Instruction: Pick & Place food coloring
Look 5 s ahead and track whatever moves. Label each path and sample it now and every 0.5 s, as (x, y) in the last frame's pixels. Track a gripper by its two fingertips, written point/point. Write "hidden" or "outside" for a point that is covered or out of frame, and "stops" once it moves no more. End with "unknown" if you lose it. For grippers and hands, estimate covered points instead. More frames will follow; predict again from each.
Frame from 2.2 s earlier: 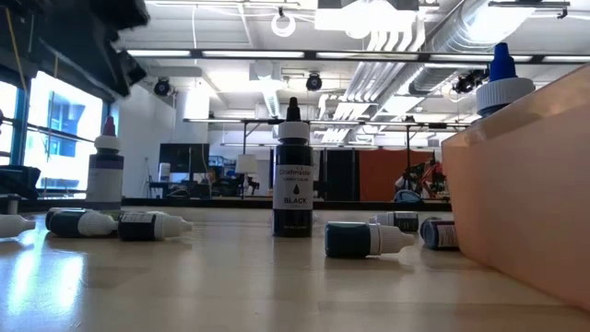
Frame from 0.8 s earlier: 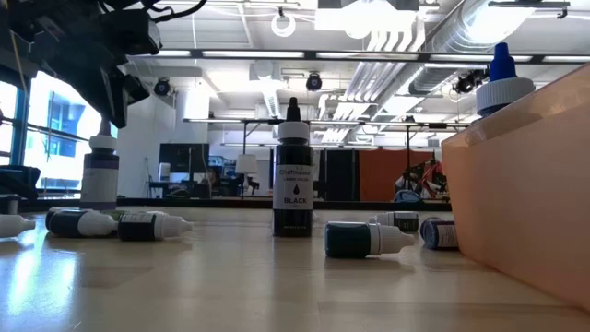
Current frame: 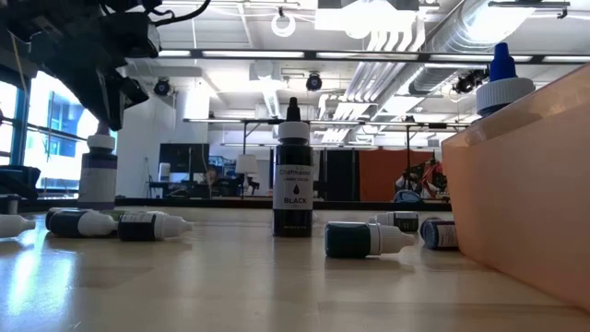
large purple food coloring bottle: (99, 167) (97, 167) (95, 167) (129, 150) (164, 133) (238, 155) (322, 187) (406, 219) (410, 220) stops
small teal food coloring bottle: (368, 240) (368, 240) (368, 240) (368, 240) (368, 240) (348, 240) (322, 239) (297, 239) hidden hidden hidden
robot's left gripper: (116, 129)/(105, 122) (114, 140)/(103, 133) (113, 136)/(109, 134) (112, 134)/(110, 133) (167, 88)/(166, 86) (236, 2)/(234, 1) outside outside (319, 49)/(319, 49) (294, 81)/(280, 81) (300, 105)/(288, 98)
robot's right gripper: outside outside outside outside outside (367, 5)/(369, 9) (371, 11)/(373, 16) (373, 7)/(375, 12) stops

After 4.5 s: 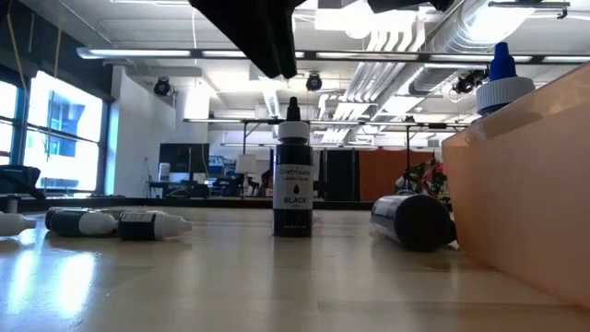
large black food coloring bottle: (293, 171) (293, 171) (292, 171) (285, 171) (281, 170) (274, 161) (369, 58) (441, 21) (460, 17) (573, 3) (566, 26)
robot's left gripper: (294, 81)/(280, 81) (300, 105)/(288, 98) (312, 120)/(299, 113) (301, 134)/(288, 129) (294, 130)/(290, 128) (288, 102)/(286, 101) outside outside outside outside outside
robot's right gripper: (371, 4)/(373, 10) (371, 5)/(373, 10) (371, 4)/(373, 10) (370, 4)/(373, 9) (370, 4)/(373, 9) (370, 3)/(373, 9) (402, 19)/(404, 25) (466, 45)/(467, 50) (468, 35)/(468, 42) (466, 35)/(467, 41) (465, 31)/(465, 38)

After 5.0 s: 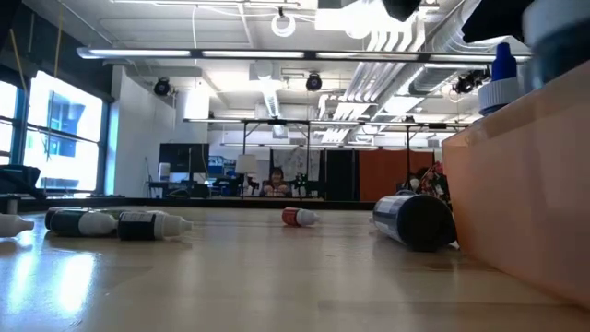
large purple food coloring bottle: (412, 220) (412, 220) (412, 220) (412, 220) (412, 220) (412, 220) (412, 220) (405, 220) (386, 220) (367, 220) (354, 210)
large black food coloring bottle: (566, 26) (582, 79) (587, 97) stops
robot's left gripper: outside (479, 8)/(481, 4) outside (136, 28)/(130, 25) (140, 77)/(134, 76) (141, 65)/(135, 64) (156, 66)/(152, 65) (175, 51)/(172, 49) (183, 40)/(180, 38) stops
robot's right gripper: (465, 31)/(465, 38) (462, 30)/(463, 37) (455, 14)/(455, 22) (439, 18)/(440, 26) (391, 23)/(393, 30) (328, 67)/(324, 76) (365, 137)/(349, 144) (396, 201)/(371, 199) (398, 225)/(371, 219) (389, 235)/(373, 231) (387, 235)/(375, 232)

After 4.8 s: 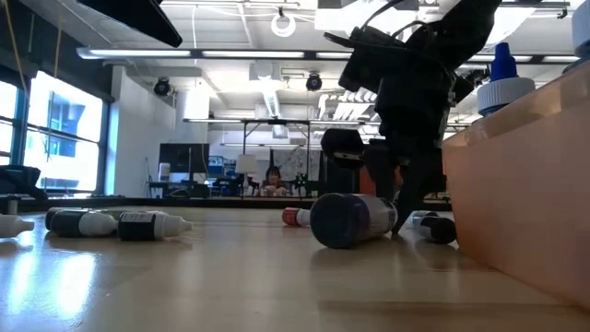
large purple food coloring bottle: (356, 219) (352, 196) (349, 172) (369, 165) (382, 158) (381, 155) (380, 166) (381, 181) (378, 181) (375, 181) (372, 181)
robot's left gripper: (181, 41)/(178, 40) (178, 46)/(175, 44) (178, 45)/(175, 44) (193, 37)/(191, 36) (191, 39)/(189, 39) stops
robot's right gripper: (385, 235)/(378, 233) (377, 216)/(372, 214) (378, 171)/(374, 169) (397, 153)/(394, 151) (398, 122)/(394, 121) (396, 128)/(393, 127) (389, 139)/(385, 138) (385, 145)/(381, 144) (387, 143)/(379, 140) (377, 133)/(367, 127) (393, 84)/(390, 74)

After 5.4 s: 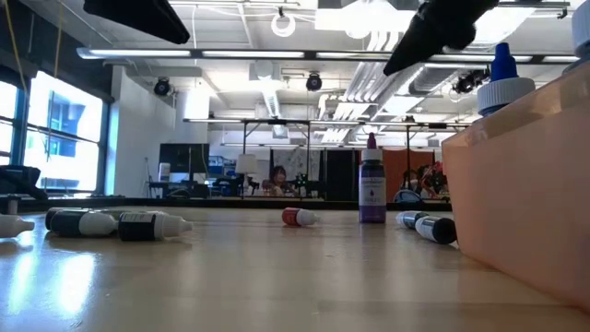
large purple food coloring bottle: (372, 181) (372, 181) (372, 181) (372, 181) (372, 181) (372, 181) (376, 181) (378, 144) (480, 31) hidden hidden
robot's left gripper: (189, 38)/(185, 38) (189, 38)/(185, 38) (191, 37)/(187, 38) (193, 39)/(190, 40) (183, 52)/(180, 53) (177, 57)/(174, 59) (174, 59)/(170, 60) (174, 58)/(170, 60) (176, 55)/(172, 56) (179, 35)/(174, 35) (164, 29)/(158, 28)
robot's right gripper: (385, 72)/(385, 71) (375, 90)/(371, 93) (364, 85)/(362, 90) (371, 117)/(367, 121) (373, 136)/(369, 139) (373, 145)/(369, 148) (376, 147)/(375, 147) (377, 128)/(377, 129) outside outside outside

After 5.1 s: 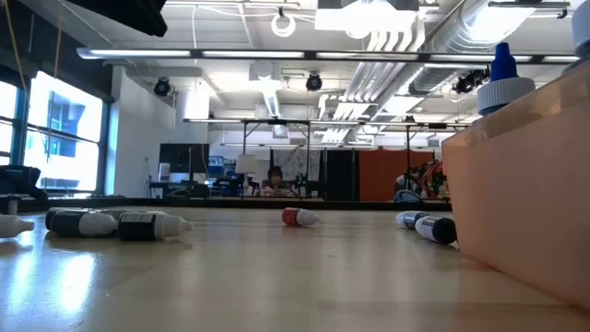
robot's left gripper: (164, 29)/(158, 28) (160, 29)/(154, 27) (160, 29)/(154, 27) (160, 29)/(154, 27) (165, 23)/(159, 21) (162, 44)/(157, 44) (150, 51)/(145, 51) (157, 49)/(152, 49) stops
robot's right gripper: outside outside outside outside outside (401, 44)/(399, 51) (414, 157)/(425, 161) (400, 219)/(412, 221) (411, 231)/(414, 231) (362, 95)/(365, 102) outside

